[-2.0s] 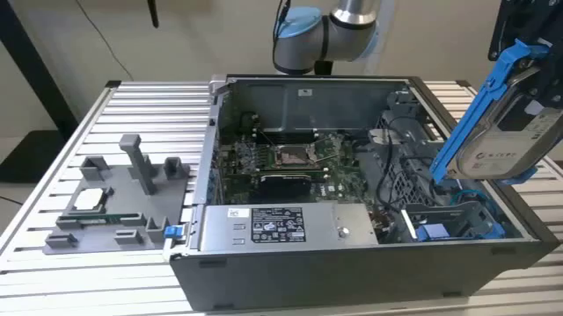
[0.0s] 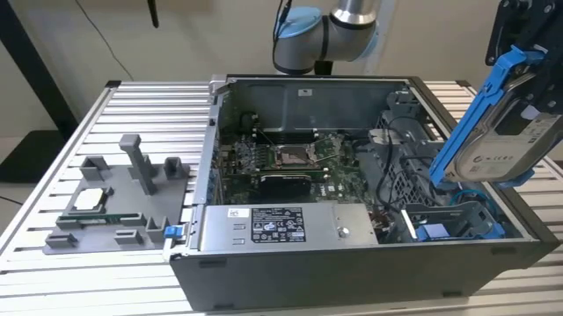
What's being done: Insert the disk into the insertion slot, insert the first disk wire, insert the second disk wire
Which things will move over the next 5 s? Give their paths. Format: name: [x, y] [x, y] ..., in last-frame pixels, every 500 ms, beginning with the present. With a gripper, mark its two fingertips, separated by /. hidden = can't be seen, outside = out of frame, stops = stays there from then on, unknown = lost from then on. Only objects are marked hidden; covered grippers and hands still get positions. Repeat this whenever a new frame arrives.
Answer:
hard disk in blue caddy: [510, 125] [509, 126] [508, 127] [507, 130] [506, 133] [504, 135] [503, 138] [502, 141] stops
gripper: [499, 124]/[499, 124] [498, 125]/[498, 125] [496, 127]/[496, 127] [496, 128]/[496, 128] [494, 131]/[494, 131] [491, 135]/[491, 135] [488, 138]/[488, 138] [487, 141]/[487, 141] [485, 143]/[485, 143] stops

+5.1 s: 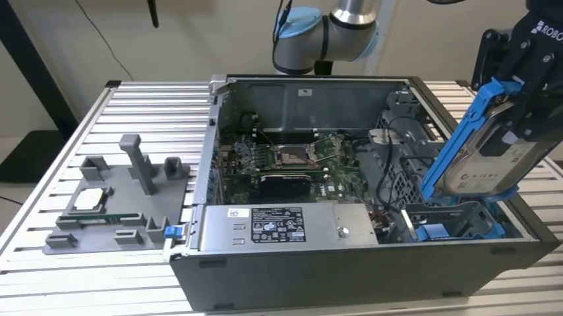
hard disk in blue caddy: [500, 144] [498, 146] [498, 147] [497, 147] [496, 149] [494, 152] [490, 158] [486, 164] [483, 168] [482, 170] [480, 173]
gripper: [483, 145]/[483, 145] [483, 146]/[483, 146] [482, 148]/[482, 148] [481, 148]/[481, 148] [480, 149]/[480, 149] [479, 152]/[479, 152] [477, 158]/[477, 158] [473, 163]/[473, 163] [471, 167]/[471, 167] [470, 169]/[470, 169] [467, 172]/[467, 172]

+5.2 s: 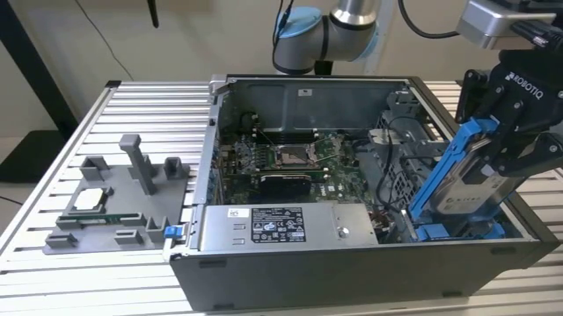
hard disk in blue caddy: [479, 174] [477, 178] [474, 181] [471, 185] [467, 190] [465, 192] [463, 198] stops
gripper: [467, 173]/[467, 173] [465, 176]/[465, 176] [462, 179]/[462, 179] [458, 184]/[458, 184] [455, 189]/[455, 189] [453, 190]/[453, 190] [453, 191]/[453, 191] [441, 159]/[480, 213] [441, 159]/[480, 213] [442, 156]/[480, 211] [438, 149]/[472, 204]

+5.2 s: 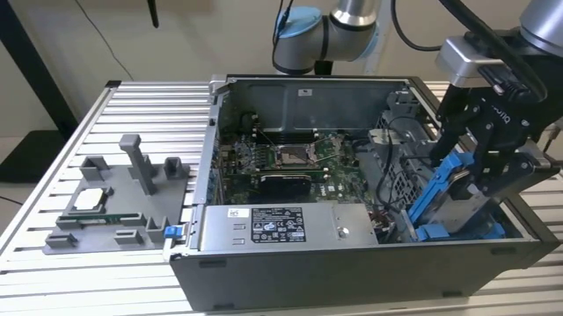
hard disk in blue caddy: [462, 199] [457, 199] [455, 198] [455, 197] [453, 201] [450, 210] [441, 228] [437, 235] stops
gripper: [437, 146]/[470, 201] [436, 143]/[467, 198] [445, 174]/[445, 174] [445, 171]/[445, 171] [447, 167]/[447, 167] [440, 131]/[473, 187] [443, 125]/[477, 181] [444, 124]/[477, 180] [441, 126]/[473, 181] [435, 127]/[466, 181] [432, 127]/[460, 179]

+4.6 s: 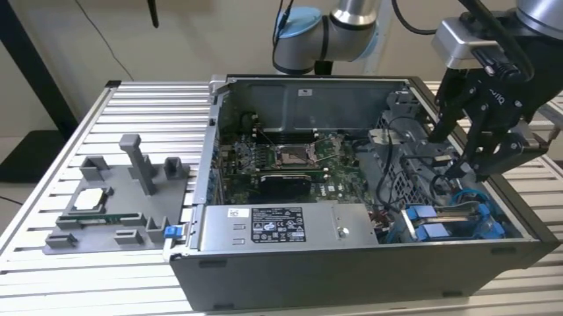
gripper: [435, 127]/[464, 180] [431, 127]/[460, 179] [430, 129]/[458, 180] [439, 160]/[439, 160] [439, 159]/[439, 159] [440, 156]/[440, 156] [440, 155]/[440, 155] [440, 155]/[440, 155] [440, 156]/[440, 156] [443, 161]/[443, 161] [447, 166]/[447, 166]

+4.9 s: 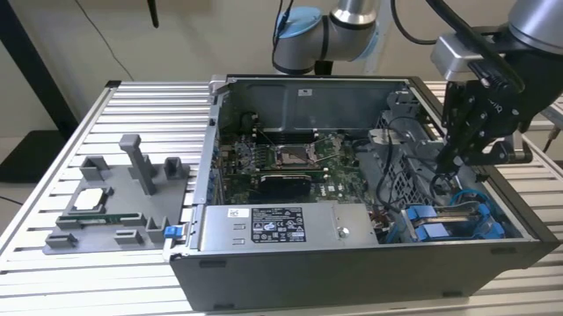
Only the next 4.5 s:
black disk cable with connector: [422, 163] [424, 165] [426, 167] [428, 169] [430, 170] [431, 171] [433, 173] [435, 173] stops
gripper: [446, 165]/[446, 165] [451, 171]/[451, 171] [456, 176]/[456, 176] [460, 181]/[460, 181] [461, 184]/[461, 184] [463, 187]/[463, 187] [465, 190]/[465, 190] [468, 191]/[468, 191] stops

